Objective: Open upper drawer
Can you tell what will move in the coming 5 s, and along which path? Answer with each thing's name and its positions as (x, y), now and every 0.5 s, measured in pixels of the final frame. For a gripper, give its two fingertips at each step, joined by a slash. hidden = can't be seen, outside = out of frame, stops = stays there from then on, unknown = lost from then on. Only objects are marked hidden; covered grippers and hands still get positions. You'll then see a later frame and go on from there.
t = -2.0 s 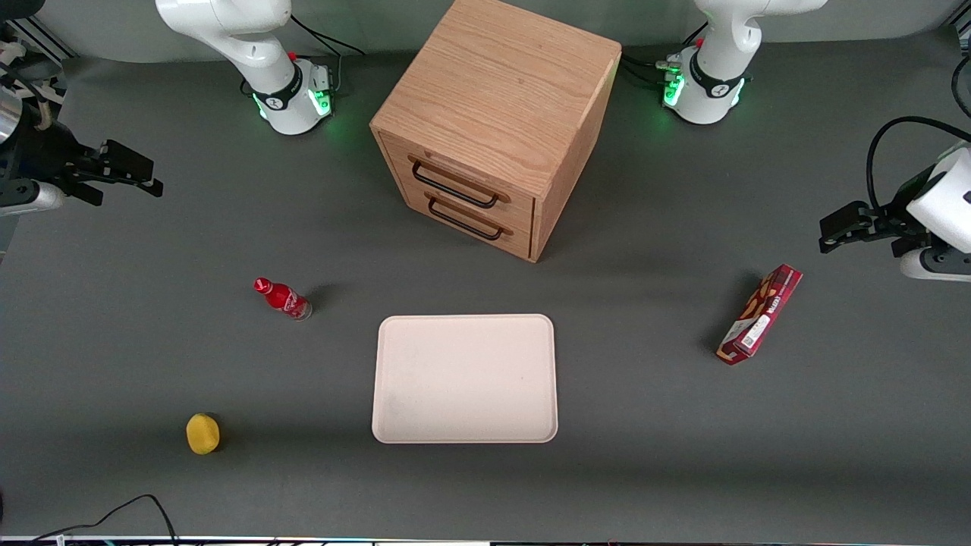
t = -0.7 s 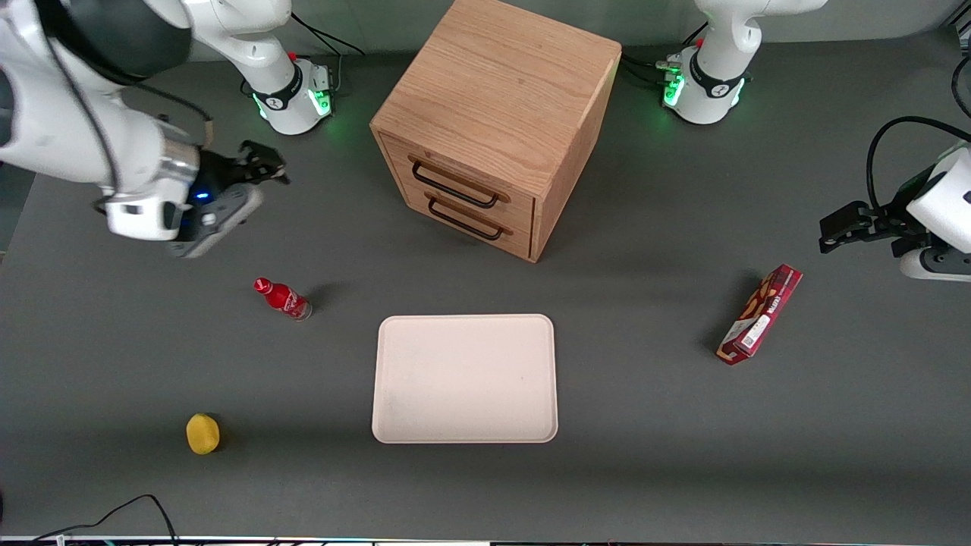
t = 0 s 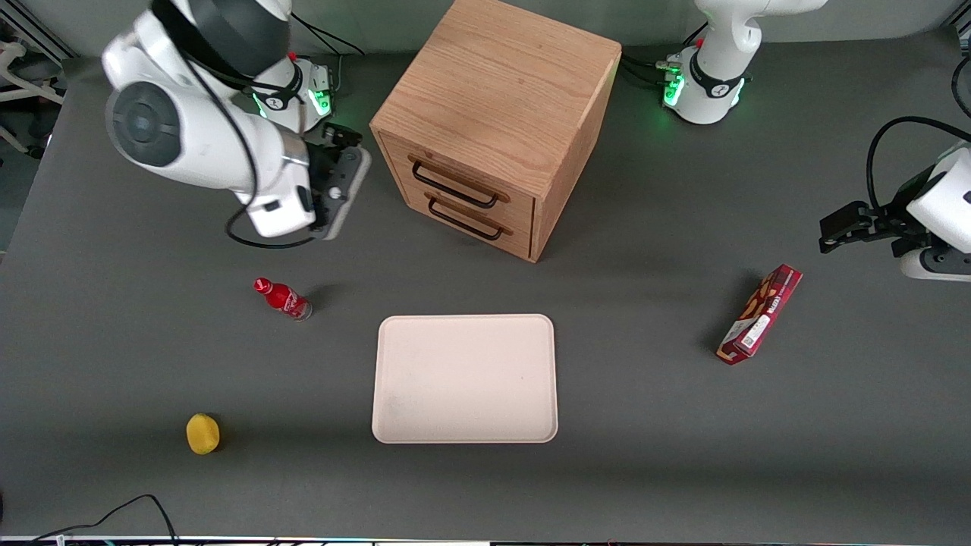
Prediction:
gripper: (340, 208)/(363, 159) (378, 221)/(397, 172) (407, 227)/(424, 178) (416, 247)/(434, 198) (423, 243)/(440, 196) (438, 237)/(455, 191) (441, 237)/(458, 192) (443, 237)/(460, 193) (444, 238)/(461, 195) (444, 240)/(461, 198) (437, 251)/(455, 209)

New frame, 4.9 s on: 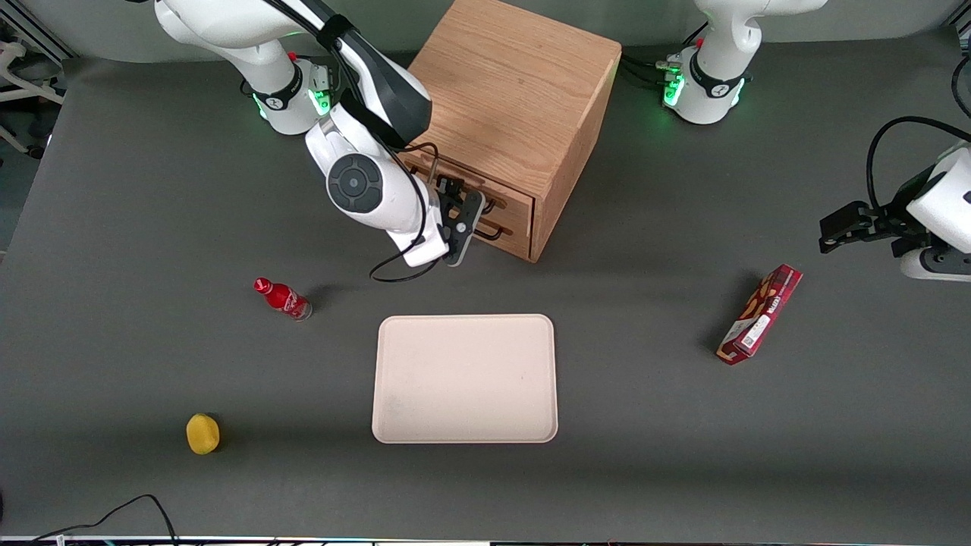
wooden upper drawer with black handle: (455, 177) (452, 186) (450, 190) (446, 198) (442, 204) (439, 209) (436, 214) (434, 219) (431, 225) (428, 229) (425, 234)
gripper: (441, 245)/(458, 203) (434, 257)/(452, 215) (433, 265)/(451, 222) (425, 278)/(444, 236) (416, 289)/(436, 246) (410, 300)/(430, 257) (401, 310)/(422, 267) (391, 321)/(413, 278) (382, 330)/(405, 287) (375, 338)/(398, 295) (365, 346)/(389, 302)

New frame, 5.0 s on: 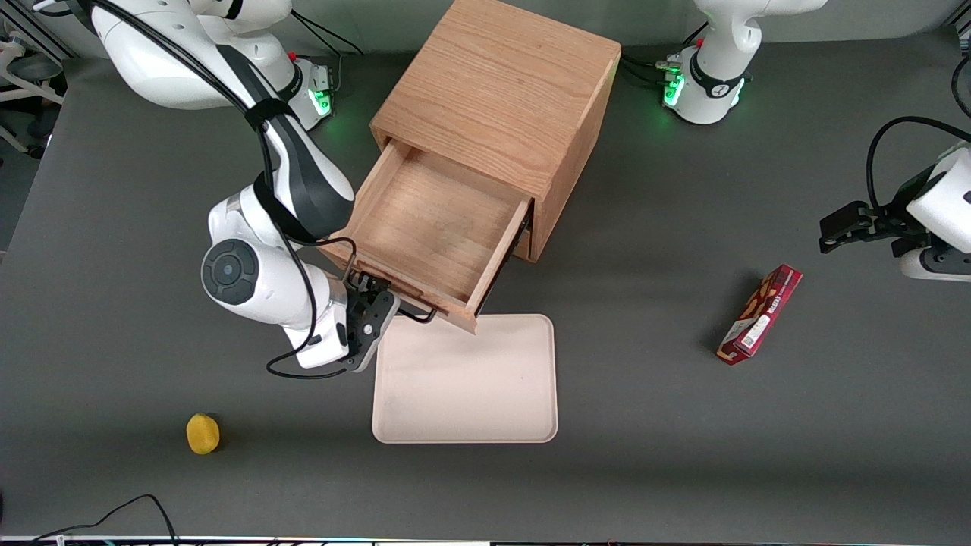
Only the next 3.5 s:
gripper: (365, 346)/(389, 302) (361, 349)/(385, 305) (366, 348)/(390, 304) (359, 333)/(383, 287) (316, 310)/(343, 261) (228, 278)/(268, 233) (139, 252)/(194, 220) (119, 238)/(178, 217)

